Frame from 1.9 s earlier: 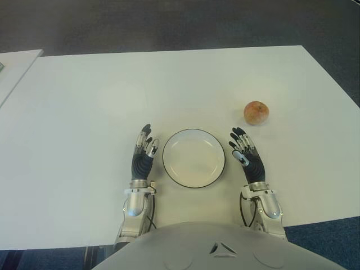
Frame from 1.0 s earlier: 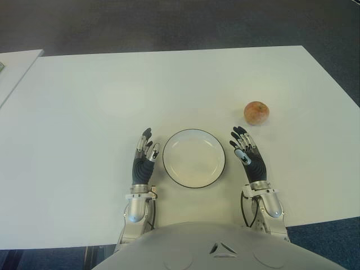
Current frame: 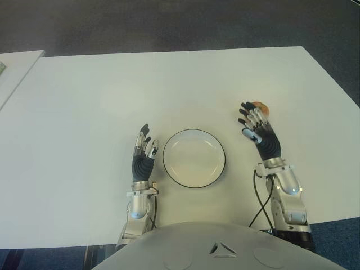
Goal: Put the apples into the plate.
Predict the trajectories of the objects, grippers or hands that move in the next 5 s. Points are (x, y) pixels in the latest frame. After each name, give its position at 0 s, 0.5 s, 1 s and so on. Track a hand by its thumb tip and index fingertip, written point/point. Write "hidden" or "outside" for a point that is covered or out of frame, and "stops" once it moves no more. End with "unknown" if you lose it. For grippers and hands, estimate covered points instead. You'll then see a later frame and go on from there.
left robot hand: (157, 140)/(147, 124) (161, 134)/(152, 118) (160, 132)/(151, 115) (157, 131)/(148, 115) (155, 131)/(146, 114) (155, 132)/(146, 114) (155, 133)/(145, 115) (156, 134)/(146, 116) (154, 137)/(145, 120) (152, 144)/(143, 126) (150, 151)/(140, 133)
right robot hand: (242, 130)/(247, 102) (244, 99)/(256, 62) (238, 94)/(252, 48) (244, 91)/(250, 55) (247, 99)/(255, 70) (246, 102)/(254, 74) (245, 105)/(253, 79) (244, 112)/(252, 86) (243, 120)/(252, 95) stops

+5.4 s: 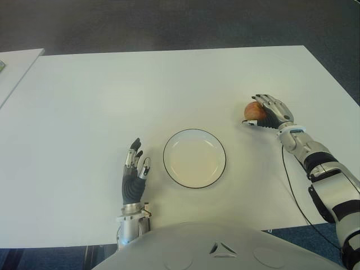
red-yellow apple: (256, 113) (256, 113) (256, 113) (256, 112) (256, 110) (255, 109) (255, 109) (250, 99) (239, 98) (228, 104) (217, 118)
left robot hand: (148, 157)/(138, 138) (147, 165)/(136, 143) (147, 169)/(137, 146) (147, 172)/(138, 150) (148, 173)/(138, 150) (148, 174)/(138, 151) (148, 173)/(138, 150) (148, 173)/(137, 150) (149, 172)/(139, 149) (151, 171)/(141, 148) (154, 170)/(144, 147)
right robot hand: (242, 123)/(252, 97) (242, 122)/(252, 97) (245, 124)/(253, 99) (246, 125)/(254, 100) (245, 123)/(253, 98) (244, 121)/(252, 95) (244, 121)/(252, 95) (238, 114)/(247, 85) (229, 116)/(234, 82) (221, 124)/(219, 87) (215, 139)/(206, 102)

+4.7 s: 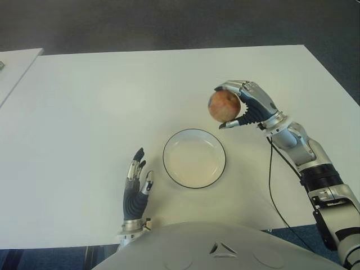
red-yellow apple: (224, 106) (212, 125) (205, 140) (204, 146) (202, 149) (201, 150) (201, 154) (202, 162) (203, 167) (203, 169) (192, 171)
left robot hand: (152, 171)/(142, 148) (155, 170)/(145, 147) (159, 168)/(148, 145) (161, 166)/(151, 143) (165, 164)/(154, 140) stops
right robot hand: (219, 128)/(214, 89) (212, 147)/(200, 111) (208, 161)/(191, 127) (209, 167)/(189, 135) (208, 169)/(188, 140) (207, 168)/(187, 140) (206, 171)/(185, 140) (206, 175)/(182, 140) (206, 176)/(180, 139) (204, 166)/(183, 128) (217, 131)/(199, 101)

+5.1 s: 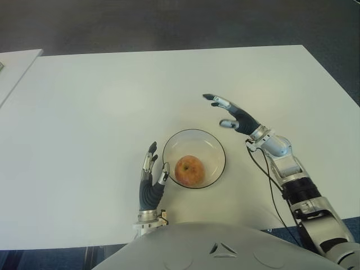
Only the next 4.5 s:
red-yellow apple: (190, 171) (199, 168) (193, 171) (194, 170) stops
left robot hand: (167, 163)/(155, 142) (165, 163)/(154, 142) (160, 164)/(149, 144) (153, 165)/(143, 144) (146, 161)/(136, 141) (145, 156)/(134, 137) (146, 157)/(137, 138) stops
right robot hand: (220, 123)/(203, 95) (250, 109)/(231, 93) (251, 118)/(233, 102) (239, 139)/(231, 118) (236, 146)/(234, 123) (235, 143)/(234, 122) stops

